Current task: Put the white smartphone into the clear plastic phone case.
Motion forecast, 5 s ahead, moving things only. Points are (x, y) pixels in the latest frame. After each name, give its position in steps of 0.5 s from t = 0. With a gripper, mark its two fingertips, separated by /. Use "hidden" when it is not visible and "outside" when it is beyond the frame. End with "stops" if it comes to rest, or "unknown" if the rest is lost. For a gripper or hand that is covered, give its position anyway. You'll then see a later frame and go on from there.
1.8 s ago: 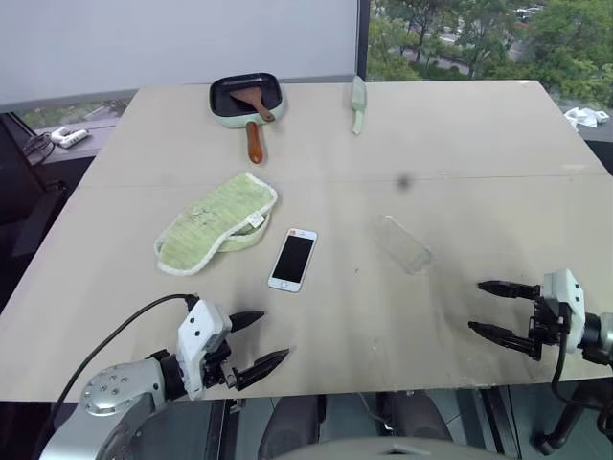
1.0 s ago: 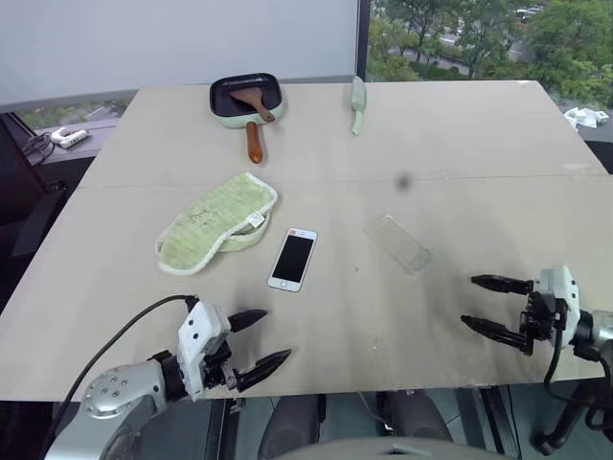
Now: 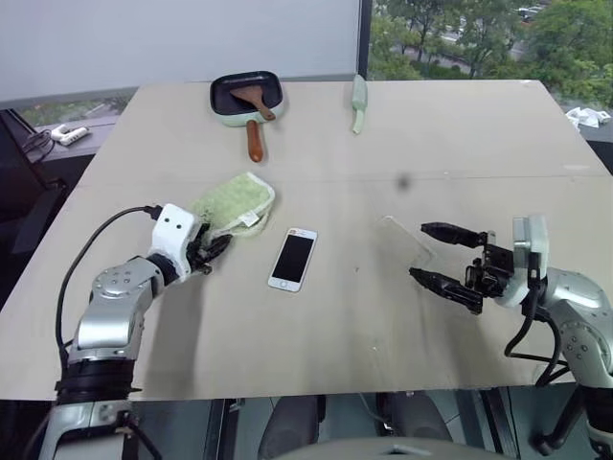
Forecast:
green cloth: (221, 218) (211, 194) (201, 171) (190, 165) (189, 166) (191, 166) (191, 166) (191, 166) (191, 166) (191, 166) (201, 164)
clear plastic phone case: (398, 244) (398, 244) (398, 244) (396, 243) (397, 242) (398, 243) (391, 248) (387, 262) (383, 276) (382, 279) (388, 279)
left gripper: (211, 225)/(232, 236) (206, 195)/(219, 203) (200, 165)/(205, 170) (228, 183)/(243, 203) (265, 223)/(282, 263) (279, 253)/(286, 300) (278, 260)/(283, 307) (269, 250)/(281, 292) (259, 241)/(278, 278) (242, 251)/(264, 284) (258, 252)/(278, 286)
right gripper: (420, 227)/(409, 270) (420, 214)/(403, 254) (420, 202)/(396, 238) (410, 217)/(385, 253) (398, 241)/(380, 268) (392, 252)/(384, 263) (383, 255)/(380, 266) (379, 250)/(376, 278) (376, 244)/(372, 289) (359, 244)/(351, 292) (355, 242)/(346, 289)

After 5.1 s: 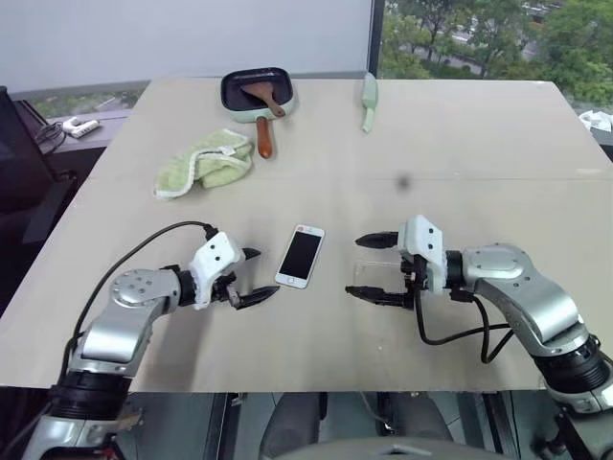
green cloth: (203, 164) (192, 167) (188, 167) stops
white smartphone: (301, 256) (314, 222) (309, 222) (319, 221) (324, 219) (321, 219) (321, 219) (320, 219) (322, 214) (344, 213) (367, 246)
clear plastic phone case: (389, 279) (382, 279) stops
left gripper: (262, 252)/(281, 287) (311, 201)/(341, 223) (239, 232)/(263, 258) (273, 224)/(298, 251) (304, 219)/(328, 245) (253, 223)/(276, 251) (232, 233)/(252, 265) (223, 232)/(244, 267) (222, 219)/(245, 255) (248, 208)/(268, 244) (313, 218)/(322, 257)
right gripper: (354, 241)/(345, 288) (351, 215)/(333, 259) (321, 219)/(298, 237) (329, 215)/(310, 233) (349, 205)/(331, 225) (337, 213)/(314, 237) (334, 218)/(310, 241) (331, 218)/(313, 237) (338, 214)/(321, 235) (369, 204)/(352, 236) (388, 230)/(379, 267)

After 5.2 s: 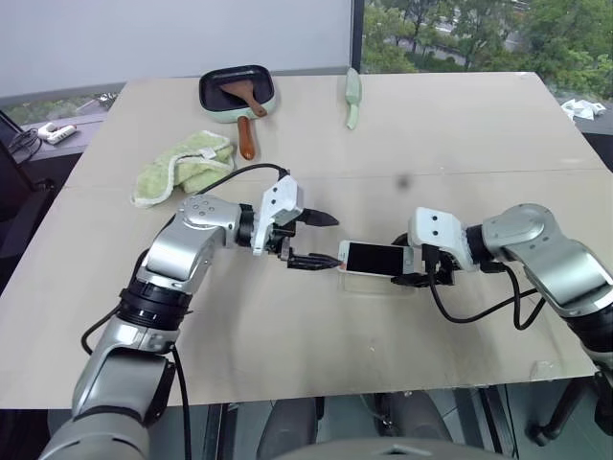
green cloth: (186, 168) (189, 166) (189, 166) (189, 166) (190, 166) (191, 166) (193, 167) (198, 165) (206, 163) (208, 162) (201, 165)
white smartphone: (375, 260) (385, 268) (392, 275) (392, 278) (394, 279) (397, 279) (400, 279) (397, 278) (391, 277) (387, 275) (384, 273)
left gripper: (339, 222)/(343, 263) (354, 249)/(354, 253) (362, 271)/(362, 274) (365, 277)/(364, 280) (360, 277)/(359, 279) (355, 272)/(354, 275) (350, 268)/(349, 271) (347, 272)/(346, 275) (350, 276)/(349, 278) (349, 273)/(348, 276) (354, 259)/(353, 263)
right gripper: (396, 241)/(390, 280) (404, 249)/(400, 288) (407, 256)/(408, 294) (407, 258)/(410, 296) (418, 264)/(420, 292) (432, 270)/(433, 286) (446, 276)/(446, 280) (436, 280)/(436, 284) (426, 278)/(426, 282) (426, 273)/(426, 277) (429, 259)/(428, 263)

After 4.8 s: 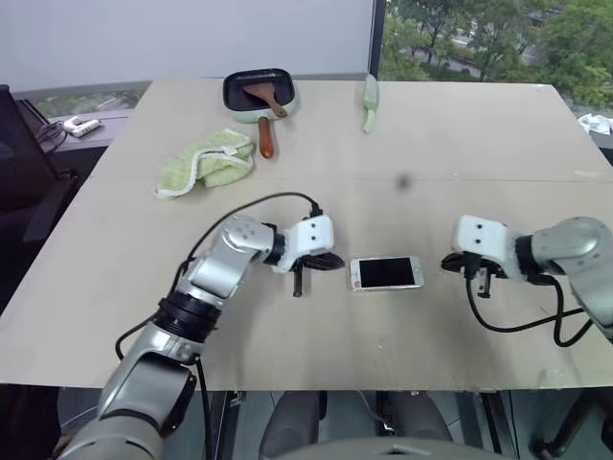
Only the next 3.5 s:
left gripper: (345, 262)/(344, 264) (367, 256)/(366, 260) (370, 272)/(369, 275) (368, 275)/(367, 277) (369, 275)/(368, 279) (370, 278)/(370, 281) (341, 276)/(346, 290) (291, 272)/(307, 305)
right gripper: (442, 262)/(441, 265) (409, 256)/(409, 260) (405, 259)/(405, 262) (405, 264)/(405, 267) (407, 275)/(407, 279) (410, 280)/(410, 284) (431, 274)/(426, 288) (465, 264)/(452, 294)

